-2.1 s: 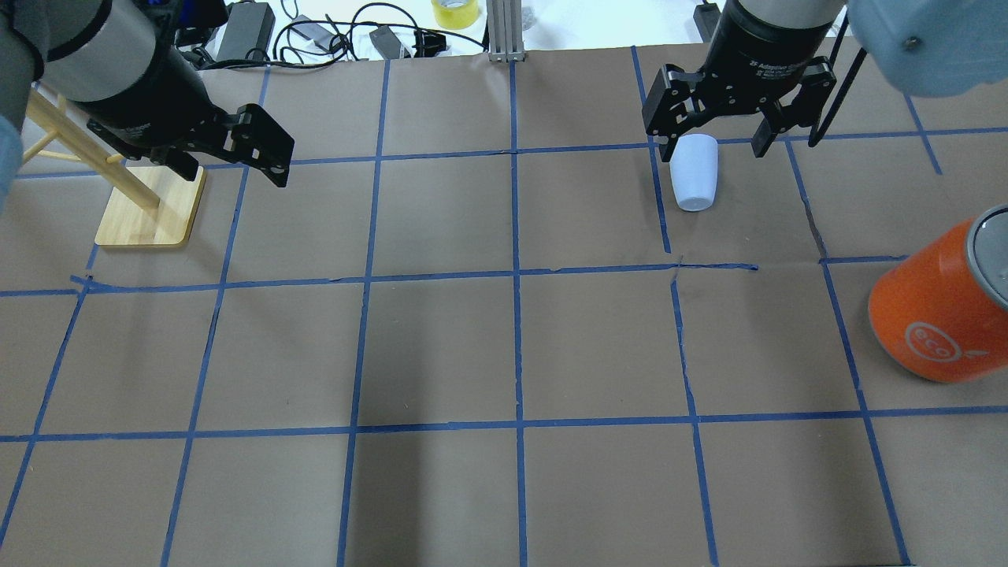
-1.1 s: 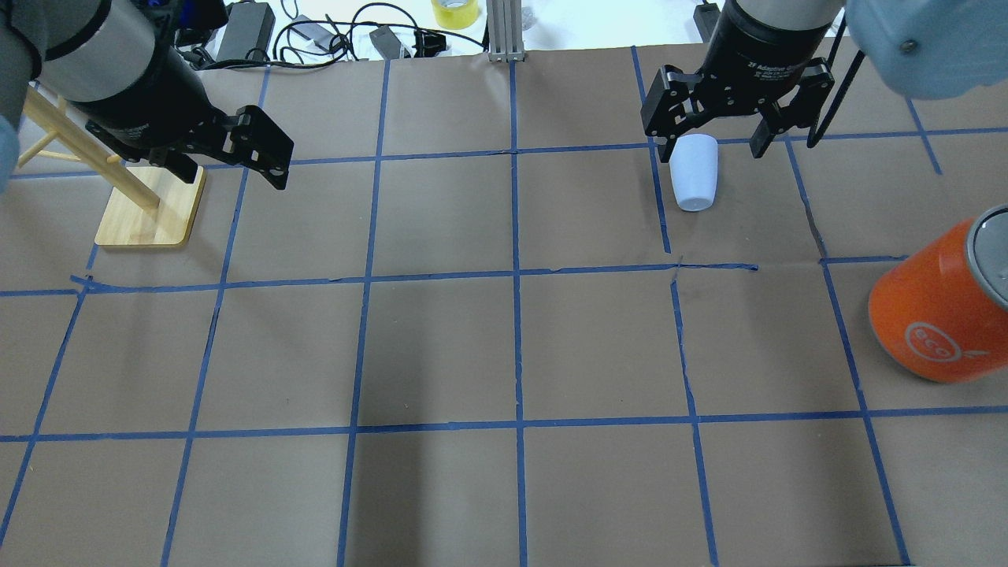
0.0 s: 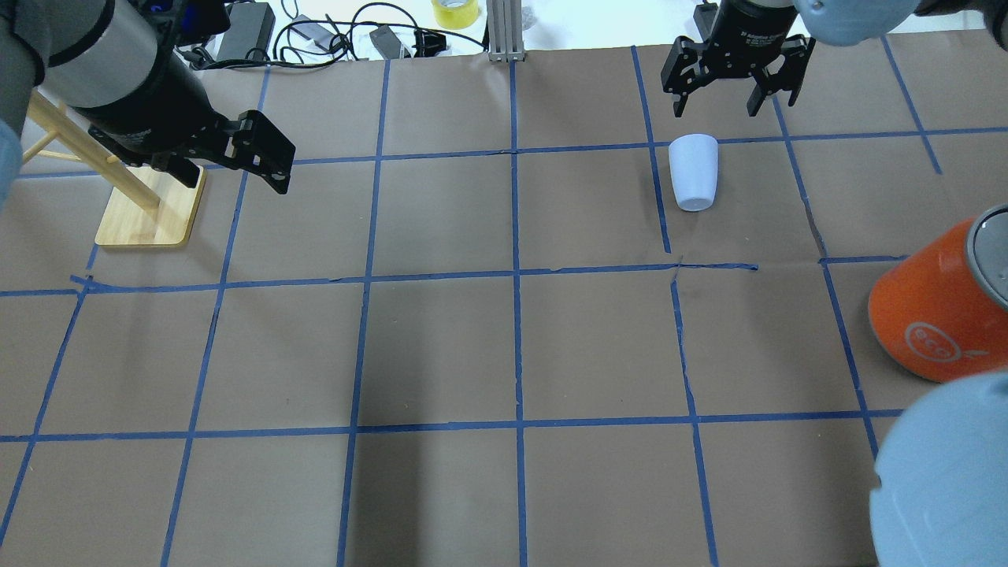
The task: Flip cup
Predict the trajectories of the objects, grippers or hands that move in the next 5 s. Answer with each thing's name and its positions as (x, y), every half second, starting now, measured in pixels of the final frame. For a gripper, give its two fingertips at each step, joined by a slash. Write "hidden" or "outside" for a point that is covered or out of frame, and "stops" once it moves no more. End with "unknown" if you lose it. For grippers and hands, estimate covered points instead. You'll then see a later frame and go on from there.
pale blue cup: (693, 172) (693, 172) (692, 175) (687, 174) (677, 167) (616, 180) (546, 198) (482, 215) (487, 228) (484, 237) (477, 239)
robot's right gripper: (682, 112)/(750, 112) (676, 141)/(733, 140) (666, 164)/(718, 163) (665, 167)/(712, 166) (656, 160)/(700, 154) (570, 174)/(606, 151) (489, 218)/(506, 180) (478, 238)/(478, 196) (488, 256)/(486, 215) (481, 257)/(480, 215) (477, 261)/(476, 217)

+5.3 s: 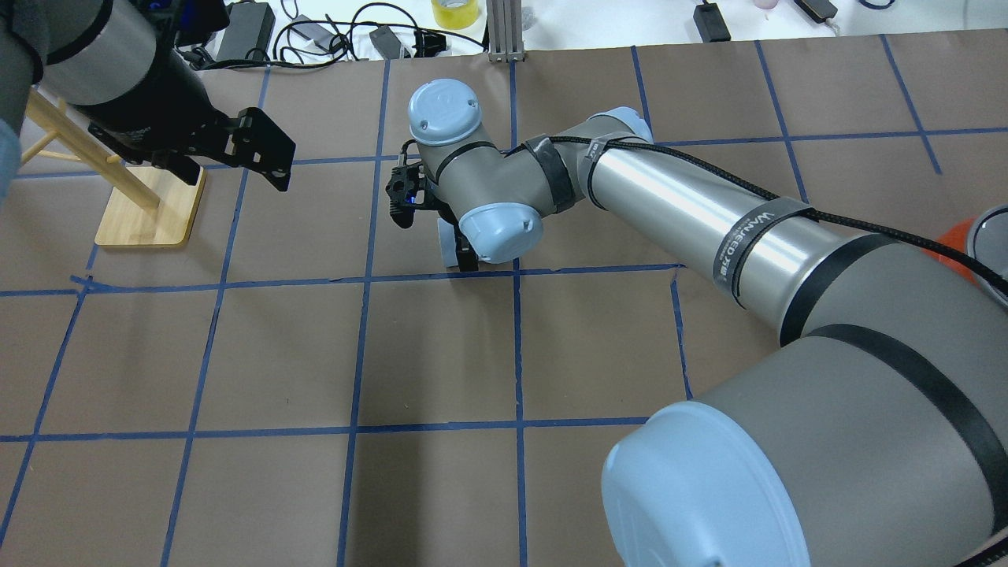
robot's left gripper: (201, 178)/(283, 182) (201, 179)/(284, 182) (196, 176)/(279, 179) (223, 187)/(296, 179) (291, 207)/(349, 188) (354, 220)/(400, 193) (382, 230)/(423, 201) (409, 229)/(445, 196) (437, 233)/(470, 195) (441, 237)/(473, 199) (449, 233)/(473, 205)
robot's right gripper: (475, 262)/(474, 214) (470, 242)/(473, 187) (489, 241)/(506, 176) (547, 227)/(593, 165) (684, 146)/(754, 104) (706, 114)/(797, 104) (701, 101)/(796, 108) stops

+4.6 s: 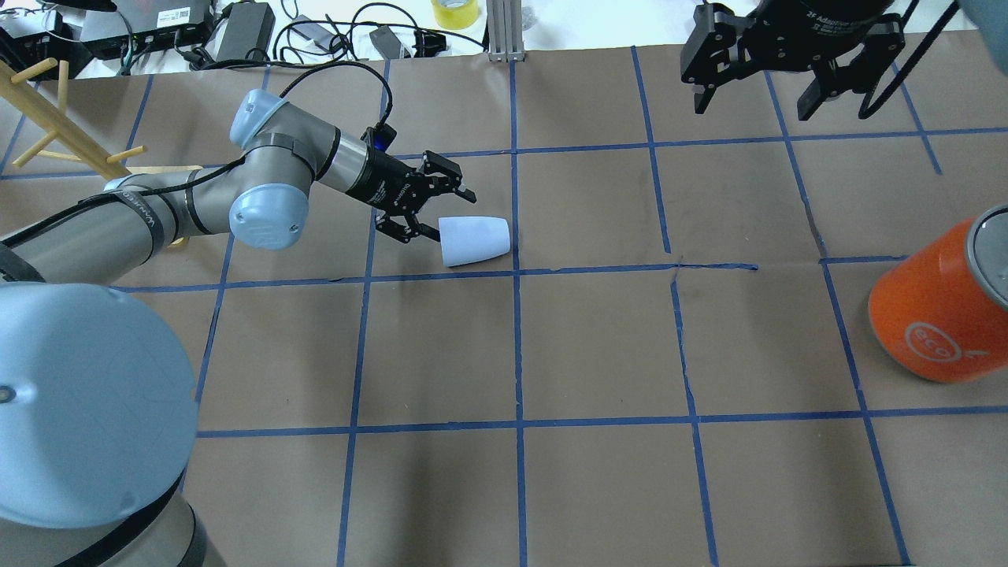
pale blue cup: (474, 241) (474, 241) (466, 232) (445, 218) (387, 198) (330, 190) (310, 177) (300, 172) stops
robot's left gripper: (441, 237)/(473, 199) (452, 231)/(472, 208) (461, 218)/(466, 212) (453, 195)/(455, 191) (398, 179)/(402, 177) (337, 177)/(341, 176) (327, 166)/(332, 166) (310, 159)/(314, 160) (308, 164)/(314, 165) (287, 164)/(332, 171) (269, 159)/(327, 168)

